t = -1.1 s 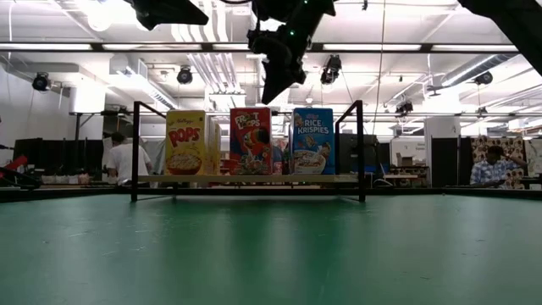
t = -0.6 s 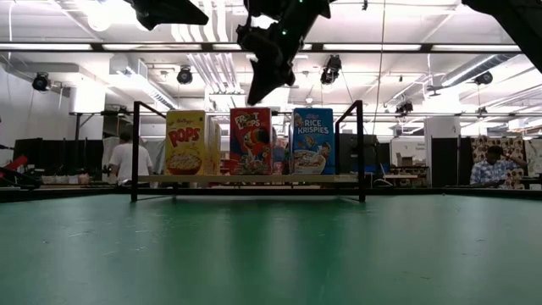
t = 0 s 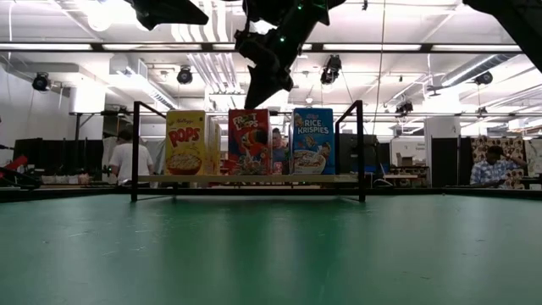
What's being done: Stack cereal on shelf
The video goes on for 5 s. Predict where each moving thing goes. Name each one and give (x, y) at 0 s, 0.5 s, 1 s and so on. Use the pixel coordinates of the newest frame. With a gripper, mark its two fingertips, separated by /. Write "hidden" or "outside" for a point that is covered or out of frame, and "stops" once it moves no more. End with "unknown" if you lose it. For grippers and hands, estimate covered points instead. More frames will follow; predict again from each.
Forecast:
robot's left gripper: (205, 20)/(205, 20) (205, 20)/(205, 20) (205, 21)/(205, 21) (195, 22)/(195, 22) outside outside (105, 7)/(105, 7) (102, 15)/(102, 15) (102, 16)/(102, 16) (105, 20)/(105, 20) (106, 24)/(106, 24)
robot's right gripper: (247, 111)/(247, 111) (244, 100)/(244, 100) (266, 99)/(266, 99) (269, 120)/(269, 120) (281, 68)/(281, 68) (338, 55)/(338, 55) (380, 42)/(380, 42) (405, 40)/(405, 40) (411, 46)/(411, 46) (421, 43)/(421, 43) (413, 72)/(413, 72)

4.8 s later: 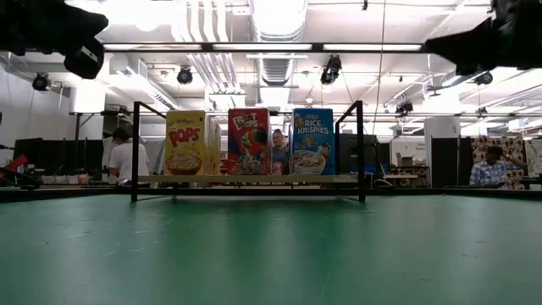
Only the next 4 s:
robot's right gripper: (417, 57)/(416, 57) (414, 89)/(414, 89) stops

